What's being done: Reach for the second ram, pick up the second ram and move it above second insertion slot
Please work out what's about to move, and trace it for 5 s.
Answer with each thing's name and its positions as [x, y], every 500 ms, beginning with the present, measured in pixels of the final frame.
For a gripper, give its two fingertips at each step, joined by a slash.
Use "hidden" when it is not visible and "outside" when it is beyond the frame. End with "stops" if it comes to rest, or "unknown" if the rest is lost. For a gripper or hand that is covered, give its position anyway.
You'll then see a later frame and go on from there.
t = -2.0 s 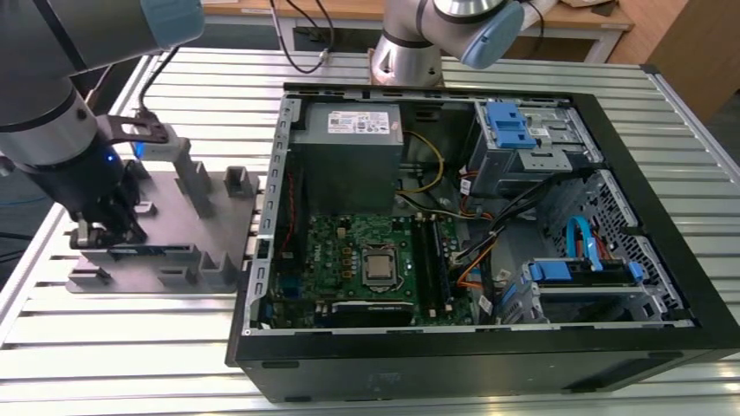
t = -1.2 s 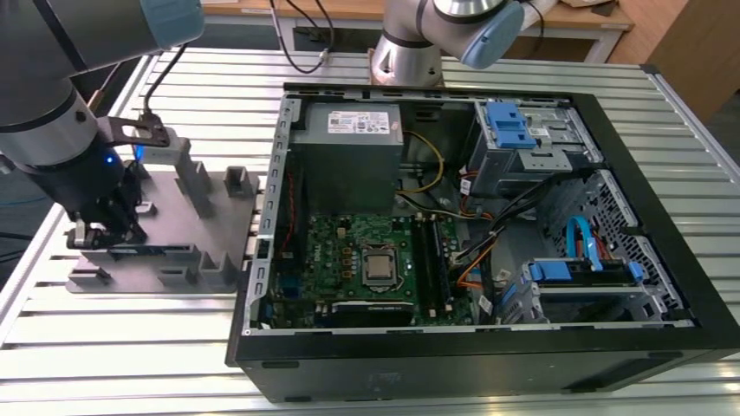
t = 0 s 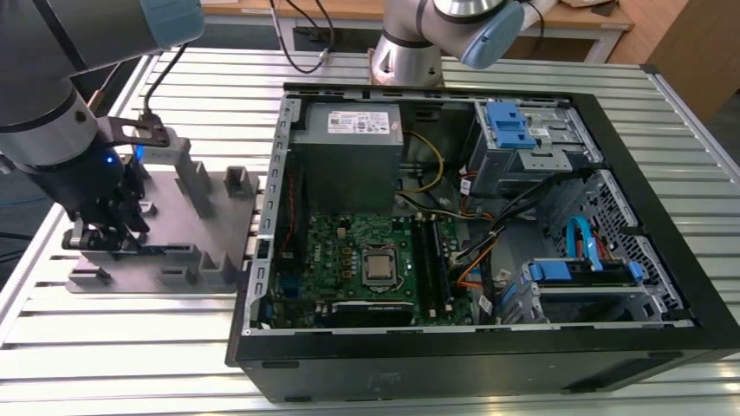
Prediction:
gripper: [141, 232]/[134, 249] [140, 233]/[133, 250] [140, 234]/[134, 251] [142, 238]/[137, 255] [144, 240]/[140, 257] [145, 240]/[141, 257] [145, 240]/[141, 257] [144, 245]/[142, 253] stops

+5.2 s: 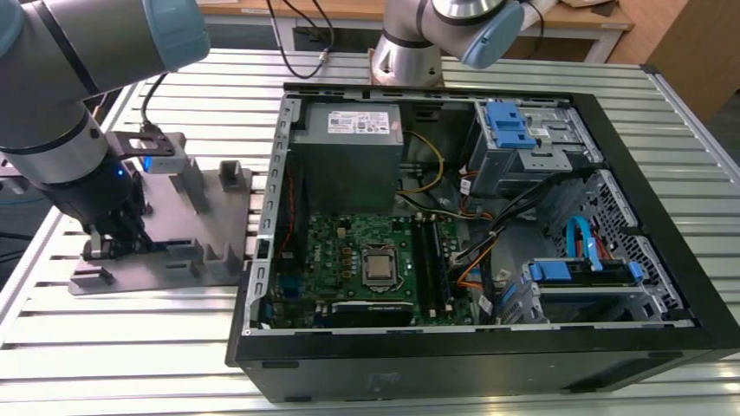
RAM stick: [139, 248] [137, 247] [135, 245] [133, 243] [131, 241] [129, 238] [127, 234] [124, 231] [122, 228] [119, 225] [117, 222]
gripper: [144, 248]/[143, 250] [143, 247]/[142, 250] [142, 245]/[141, 247] [140, 242]/[139, 245] [138, 240]/[137, 243] [136, 237]/[135, 240] [133, 234]/[132, 236] [131, 230]/[130, 233] [128, 227]/[127, 230] [126, 225]/[125, 227] [124, 222]/[123, 225]

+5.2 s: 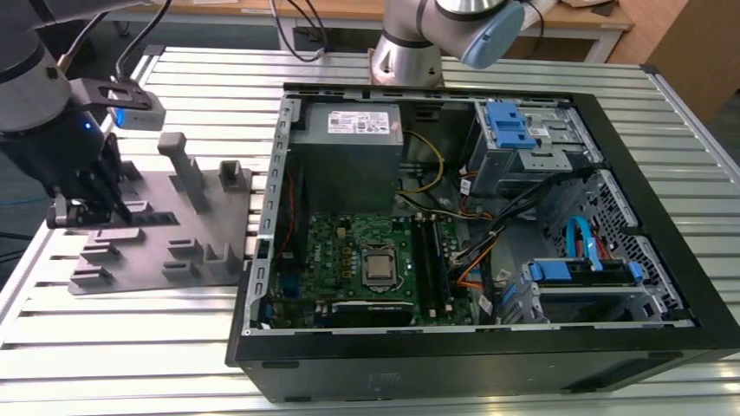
RAM stick: [116, 221] [113, 218] [111, 215] [109, 212] [108, 209] [106, 207] [103, 204] [100, 199] [96, 195] [92, 190] [89, 185]
gripper: [123, 221]/[122, 223] [120, 217]/[119, 220] [118, 215]/[117, 218] [116, 212]/[115, 215] [113, 209]/[112, 212] [111, 206]/[110, 209] [109, 203]/[108, 206] [106, 199]/[105, 202] [102, 195]/[101, 198] [97, 189]/[96, 192] [93, 184]/[92, 187]

